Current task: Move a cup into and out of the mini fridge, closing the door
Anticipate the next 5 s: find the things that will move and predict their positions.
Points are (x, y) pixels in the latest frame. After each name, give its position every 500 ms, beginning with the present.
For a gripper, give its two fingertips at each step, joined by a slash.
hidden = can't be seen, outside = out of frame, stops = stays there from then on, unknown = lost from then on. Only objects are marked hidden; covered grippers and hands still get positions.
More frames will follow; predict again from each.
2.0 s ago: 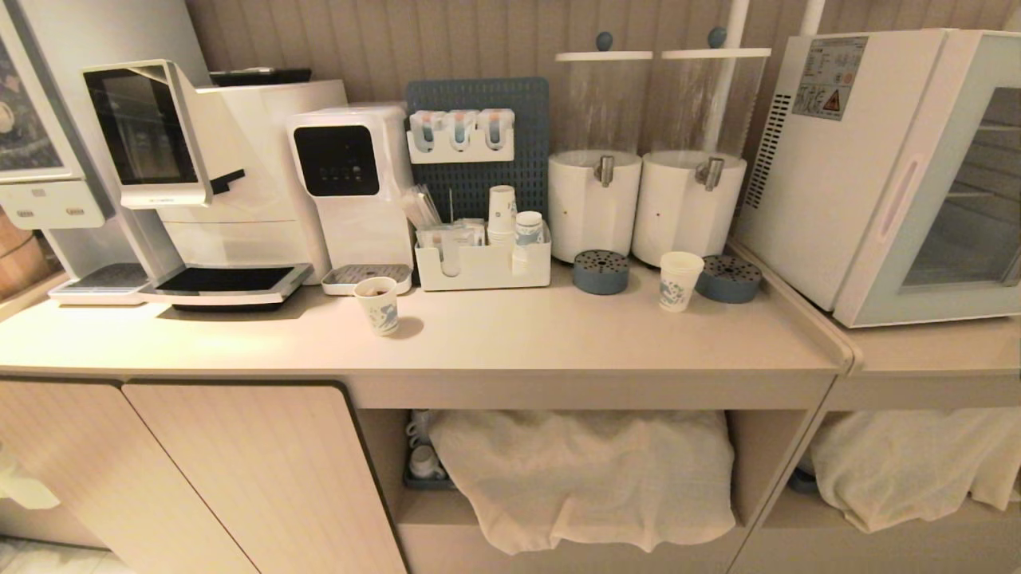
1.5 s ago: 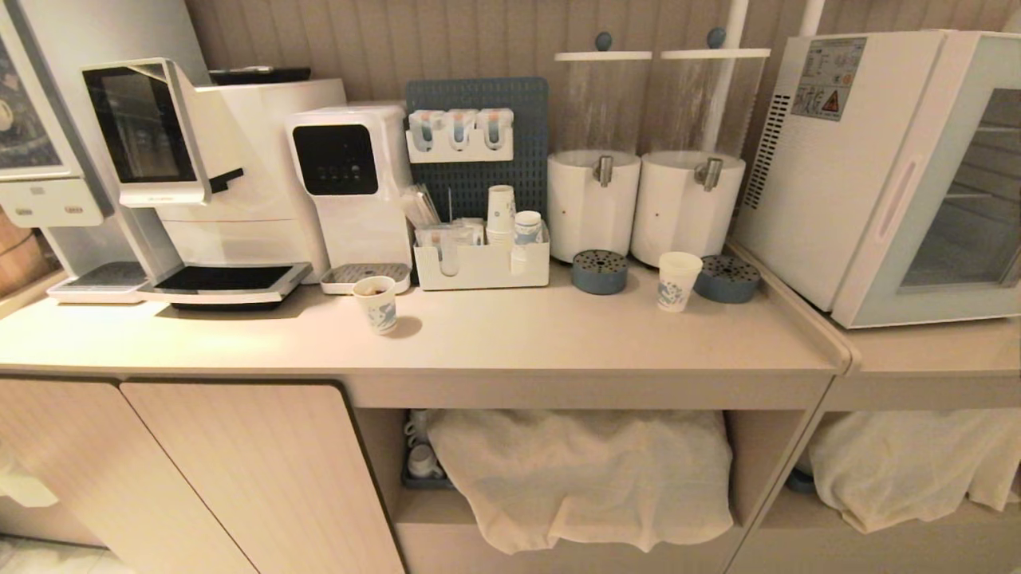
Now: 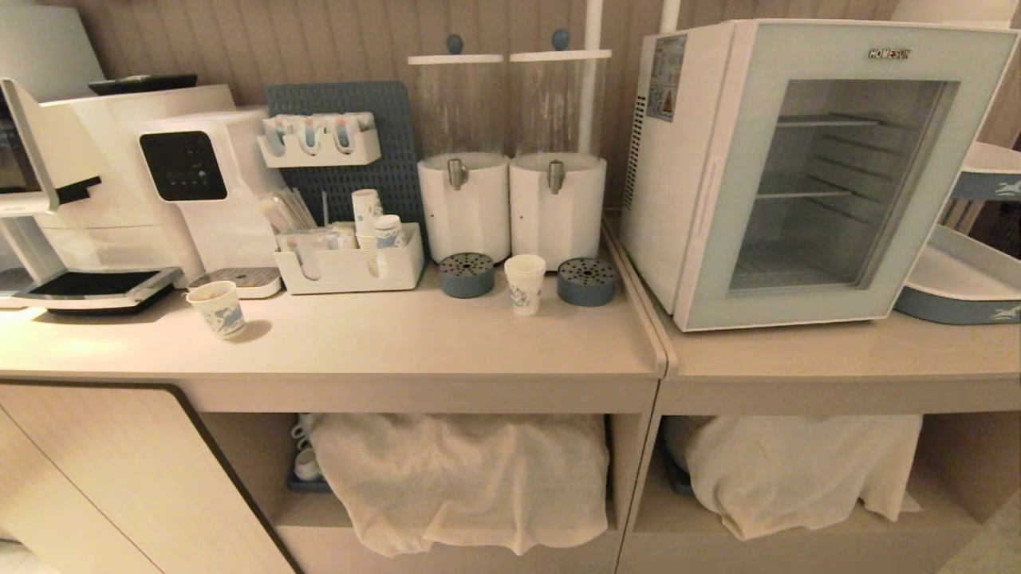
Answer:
white paper cup with blue print: (525, 284) (473, 285) (422, 286) (373, 287) (335, 287) (318, 297) (301, 318) stops
mini fridge door with glass window: (833, 175) (770, 175) (705, 175) (641, 175) (593, 176) (585, 181) (598, 189) stops
robot's left gripper: outside outside outside outside outside outside outside outside outside (157, 158)/(199, 150) (292, 240)/(279, 234)

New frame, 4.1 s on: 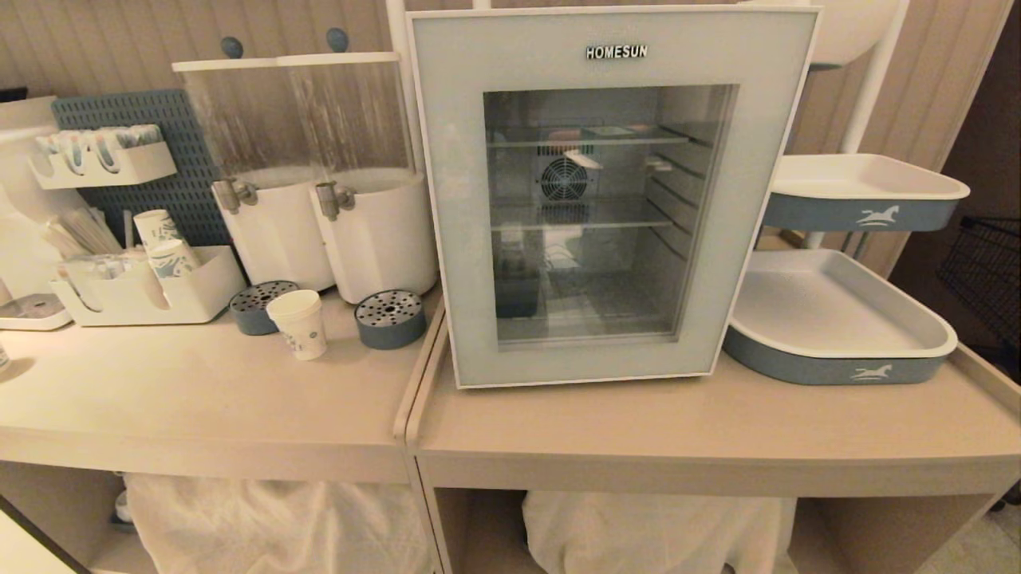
mini fridge door with glass window: (601, 191) (601, 191) (601, 191) (601, 191) (601, 191) (601, 191) (601, 191) (604, 201) (672, 231) (815, 277) (889, 289)
robot's left gripper: outside (215, 198)/(249, 191) (318, 245)/(297, 239) (405, 247)/(381, 262) (426, 258)/(414, 281) (447, 266)/(446, 294) (449, 265)/(452, 291) (443, 271)/(436, 302) (478, 316)/(452, 388) (445, 432)/outside (108, 325)/(164, 352)

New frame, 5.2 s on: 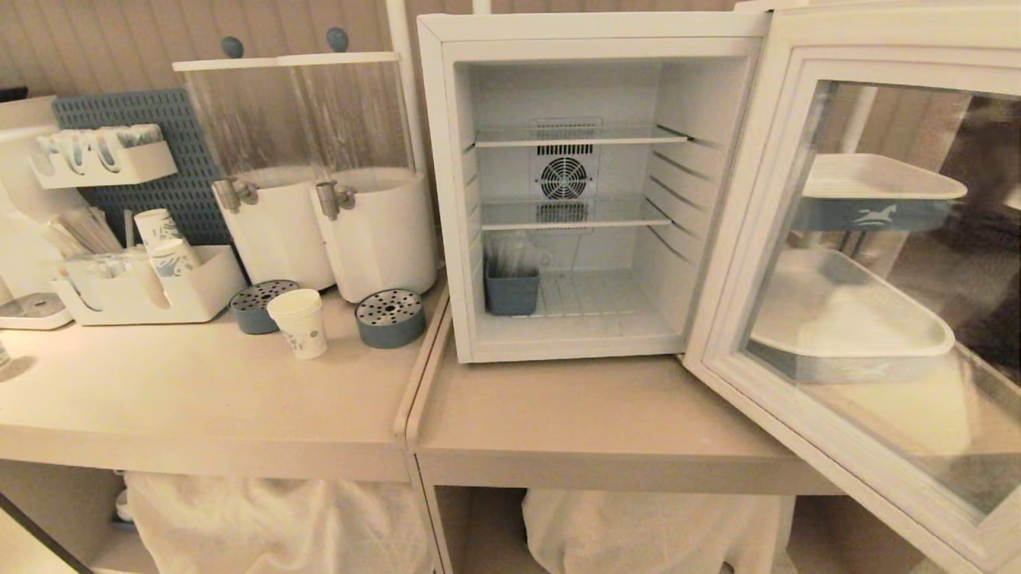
white paper cup with blue print: (297, 324) (297, 324) (297, 324) (297, 324) (318, 324) (366, 323) (426, 322) (486, 321) (544, 319) (602, 318) (638, 318)
mini fridge door with glass window: (898, 282) (896, 266) (895, 262) (896, 262) (912, 260) (946, 252) (986, 242) (991, 266) (991, 303) (1005, 330) hidden

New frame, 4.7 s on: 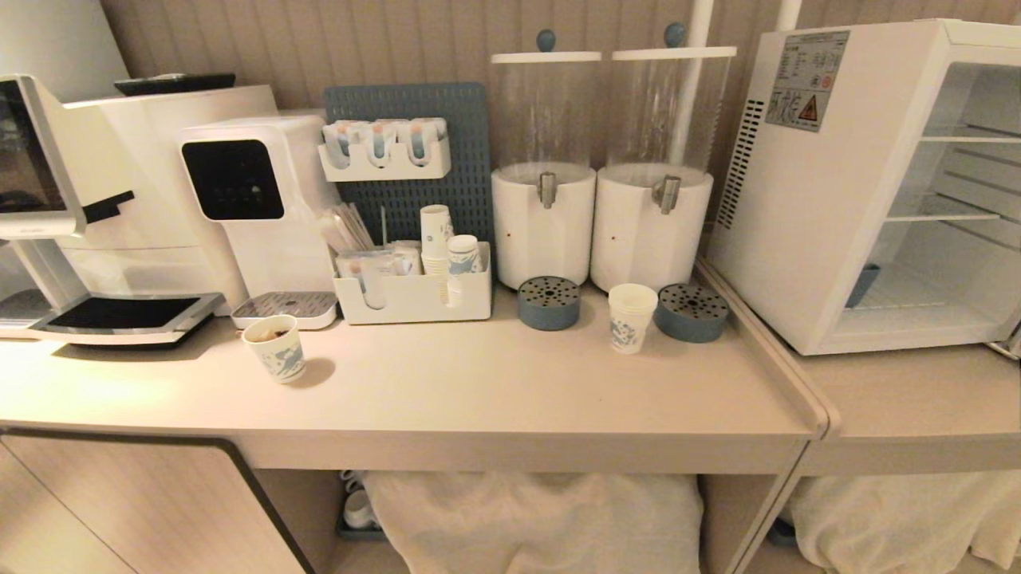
white paper cup with blue print: (630, 317) (645, 318) (658, 319) (662, 319) (662, 319) (662, 319) (662, 319) (662, 319) (662, 319) (662, 319) (675, 320)
robot's right gripper: outside outside outside (987, 250)/(989, 251) (823, 294)/(823, 294) (742, 374)/(743, 374) (692, 365)/(714, 347) (670, 357)/(700, 333) (655, 355)/(686, 330) (640, 340)/(672, 318) (632, 342)/(660, 325)

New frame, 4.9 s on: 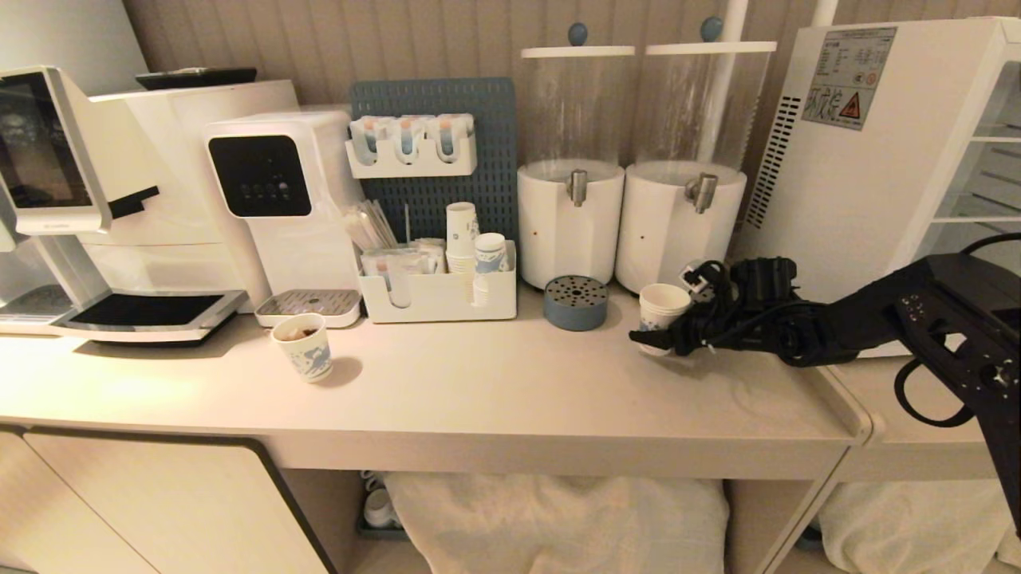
white paper cup with blue print: (662, 319) (757, 324) (852, 330) (916, 333) hidden hidden hidden hidden hidden hidden hidden
mini fridge door with glass window: hidden hidden hidden hidden hidden hidden hidden (1000, 332) (988, 301) (976, 260) (977, 250)
robot's right gripper: (631, 343)/(661, 324) (646, 341)/(663, 330) (716, 348)/(732, 334) (942, 413)/(956, 373) outside outside outside stops

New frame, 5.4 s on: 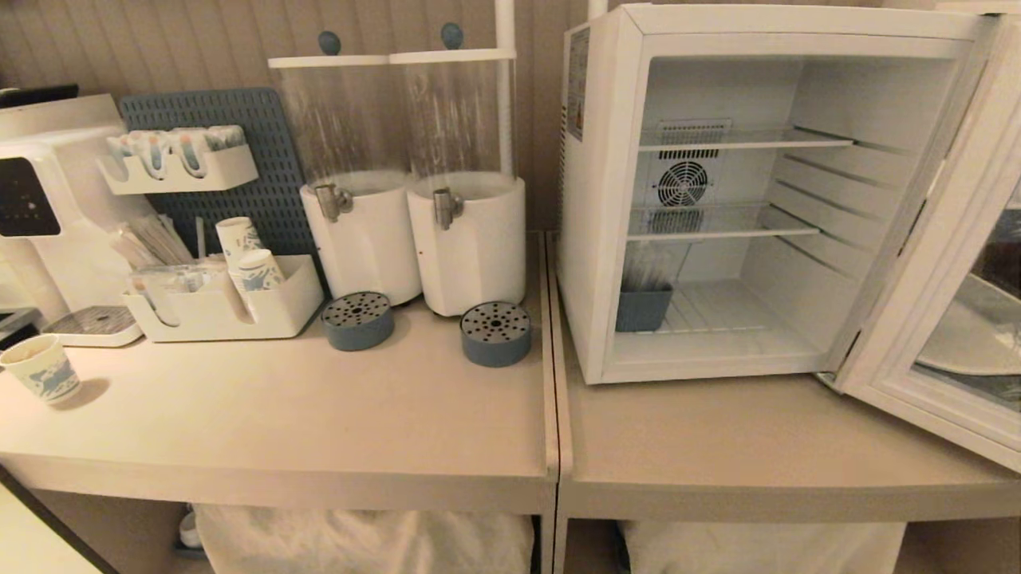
white paper cup with blue print: hidden hidden hidden hidden (838, 314) (794, 311) (751, 308) (738, 297) (730, 285) stops
robot's right gripper: outside outside/(857, 352) outside (818, 345)/(851, 339) (787, 333)/(824, 329) (759, 320)/(797, 318) (719, 330)/(752, 328) (714, 327)/(746, 325) (709, 325)/(739, 323) (703, 328)/(743, 326) (709, 336)/(762, 332)

